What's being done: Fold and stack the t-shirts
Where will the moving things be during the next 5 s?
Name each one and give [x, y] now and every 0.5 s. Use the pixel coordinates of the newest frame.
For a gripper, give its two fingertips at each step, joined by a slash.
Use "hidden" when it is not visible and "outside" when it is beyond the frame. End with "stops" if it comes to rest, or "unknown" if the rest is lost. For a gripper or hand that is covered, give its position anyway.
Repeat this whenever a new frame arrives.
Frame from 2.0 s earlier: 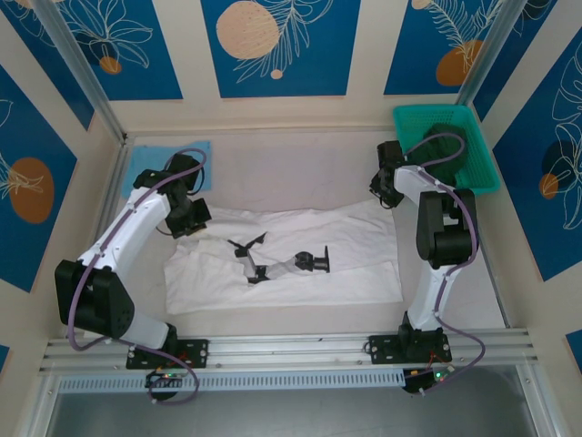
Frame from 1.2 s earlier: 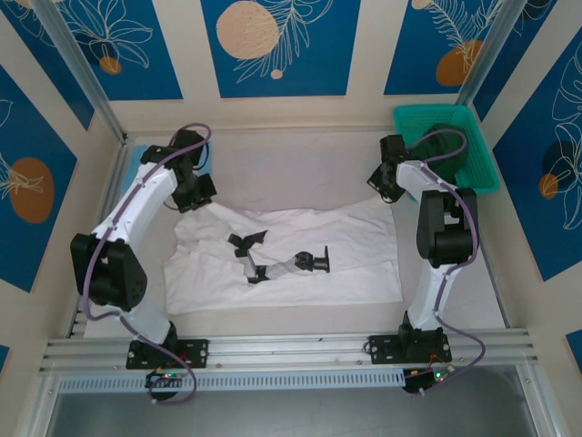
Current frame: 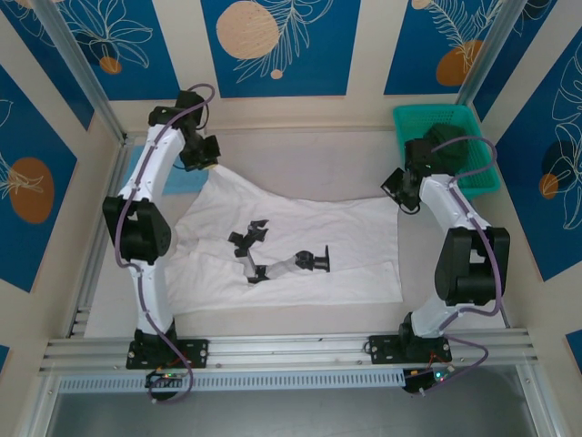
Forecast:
white printed t-shirt: [280, 249] [282, 255] [281, 256] [281, 257] [281, 258] [281, 258] [281, 258] [280, 258] [279, 258] [277, 258] [270, 256]
robot's left gripper: [212, 165]/[212, 165] [203, 197]/[203, 197] [195, 217]/[195, 217] [194, 207]/[194, 207] [186, 232]/[192, 228] [185, 211]/[194, 206] [205, 214]/[213, 212] [185, 219]/[194, 217] [195, 197]/[203, 194] [199, 212]/[207, 209] [182, 200]/[193, 196]
robot's right gripper: [394, 194]/[394, 194] [394, 212]/[394, 212] [393, 225]/[393, 225] [393, 229]/[393, 229] [390, 226]/[398, 231] [381, 212]/[390, 219] [358, 216]/[367, 222] [365, 213]/[380, 223] [362, 211]/[378, 221] [365, 221]/[378, 229] [359, 199]/[375, 209]

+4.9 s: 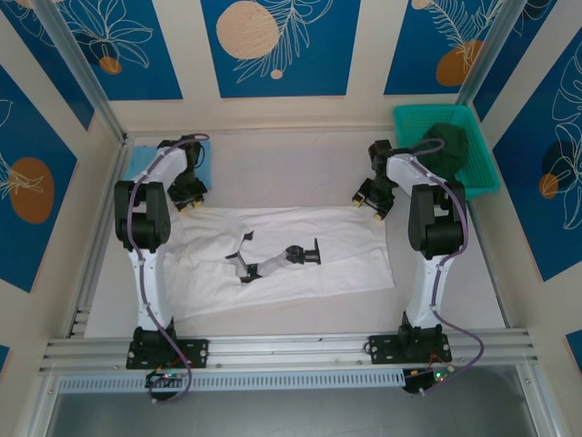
white printed t-shirt: [270, 256] [270, 256] [271, 256] [303, 243] [327, 229] [323, 224] [323, 224] [310, 224] [297, 224] stops
robot's left gripper: [185, 210]/[194, 207] [174, 230]/[194, 217] [197, 277]/[217, 252] [240, 234]/[265, 219] [282, 177]/[302, 165] [265, 163]/[288, 151] [266, 186]/[277, 182] [268, 169]/[279, 164] [247, 152]/[270, 138] [238, 238]/[255, 233] [240, 308]/[256, 303]
robot's right gripper: [361, 206]/[375, 215] [327, 206]/[344, 212] [314, 225]/[340, 226] [338, 239]/[363, 246] [338, 245]/[358, 262] [337, 223]/[359, 238] [323, 270]/[338, 276] [286, 268]/[300, 278] [236, 237]/[257, 250] [338, 270]/[355, 283] [335, 303]/[350, 312]

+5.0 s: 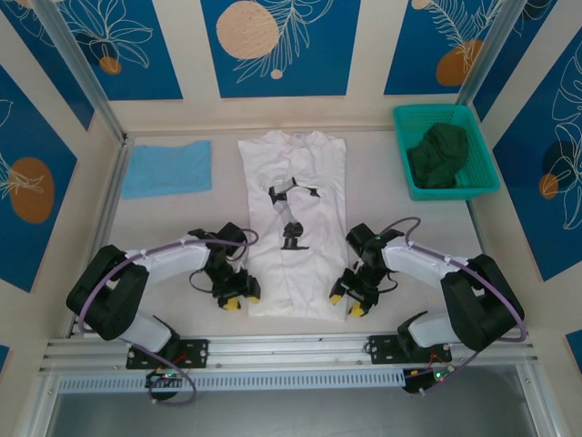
white printed t-shirt: [296, 224] [296, 224] [295, 227] [291, 228] [291, 204] [290, 199] [290, 198] [290, 199] [290, 199] [288, 202] [285, 208]
robot's left gripper: [240, 307]/[256, 302] [247, 310]/[255, 307] [248, 313]/[248, 313] [244, 312]/[244, 312] [247, 225]/[247, 225] [247, 195]/[247, 195] [242, 200]/[250, 192] [237, 211]/[247, 204] [242, 255]/[257, 248] [237, 257]/[241, 256] [217, 271]/[232, 268]
robot's right gripper: [335, 302]/[350, 311] [337, 312]/[347, 317] [344, 315]/[344, 315] [341, 306]/[341, 306] [336, 224]/[336, 224] [329, 204]/[329, 204] [331, 190]/[338, 202] [327, 203]/[336, 214] [322, 247]/[331, 254] [329, 251]/[338, 258] [332, 258]/[344, 267]

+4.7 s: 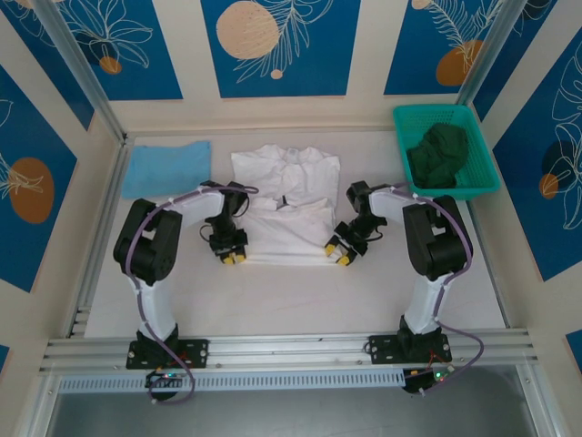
robot's left gripper: [232, 263]/[238, 262] [219, 237]/[237, 230] [242, 216]/[255, 208] [241, 213]/[252, 207] [244, 212]/[244, 212] [238, 204]/[238, 204] [225, 201]/[235, 192] [250, 197]/[254, 195] [241, 211]/[248, 208] [224, 205]/[245, 194] [210, 271]/[230, 263]
robot's right gripper: [330, 255]/[339, 262] [330, 232]/[343, 243] [326, 209]/[336, 219] [324, 205]/[333, 215] [322, 207]/[325, 210] [330, 210]/[330, 210] [332, 194]/[340, 204] [307, 212]/[314, 218] [312, 215]/[322, 225] [313, 218]/[327, 231] [309, 268]/[324, 276]

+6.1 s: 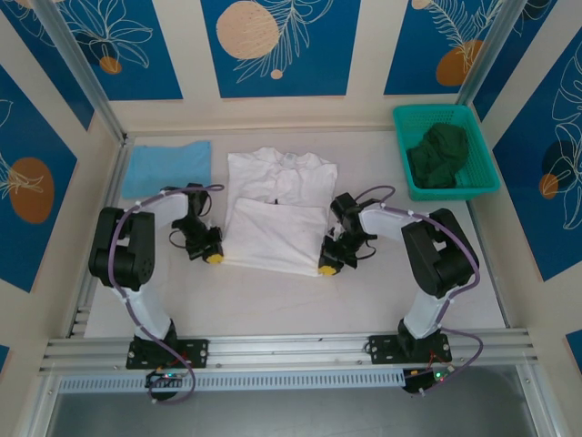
white printed t-shirt: [278, 212] [277, 220] [276, 228] [273, 220] [271, 210] [271, 211] [270, 214] [263, 216] stops
robot's left gripper: [220, 261]/[220, 261] [217, 293]/[217, 293] [224, 266]/[224, 266] [231, 199]/[231, 199] [213, 177]/[229, 159] [254, 199]/[264, 194] [235, 236]/[253, 229] [236, 222]/[249, 216] [223, 254]/[234, 247] [229, 179]/[237, 173] [238, 186]/[245, 181]
robot's right gripper: [322, 271]/[322, 272] [332, 298]/[332, 298] [332, 269]/[332, 269] [320, 200]/[320, 200] [320, 169]/[328, 181] [293, 198]/[300, 205] [301, 227]/[310, 235] [290, 228]/[296, 233] [298, 246]/[303, 249] [296, 186]/[301, 190] [298, 191]/[301, 194]

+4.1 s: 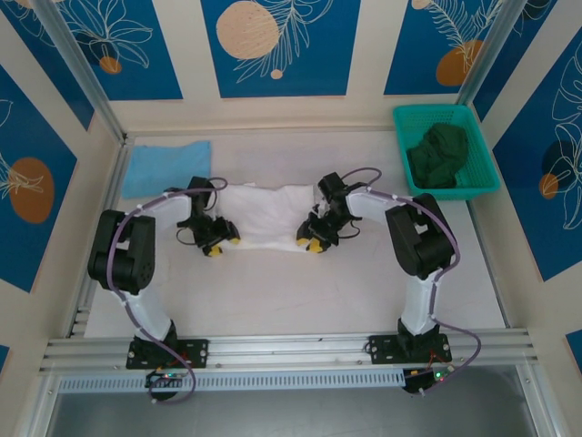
white printed t-shirt: [262, 217] [263, 216] [264, 216] [265, 214] [266, 214] [266, 214] [256, 205] [240, 190] [224, 174] [206, 159] [187, 153]
robot's left gripper: [221, 252]/[236, 243] [230, 179]/[239, 173] [236, 185]/[243, 181] [222, 173]/[244, 158] [204, 206]/[229, 196] [211, 208]/[227, 203] [240, 195]/[240, 195] [227, 146]/[227, 146] [196, 137]/[196, 137] [179, 124]/[179, 124] [154, 119]/[154, 119]
robot's right gripper: [299, 243]/[308, 248] [296, 182]/[300, 186] [302, 193]/[305, 197] [308, 182]/[316, 192] [315, 193]/[328, 206] [319, 207]/[332, 220] [322, 211]/[336, 225] [331, 219]/[345, 233] [334, 224]/[349, 239] [327, 224]/[342, 238] [326, 223]/[342, 236]

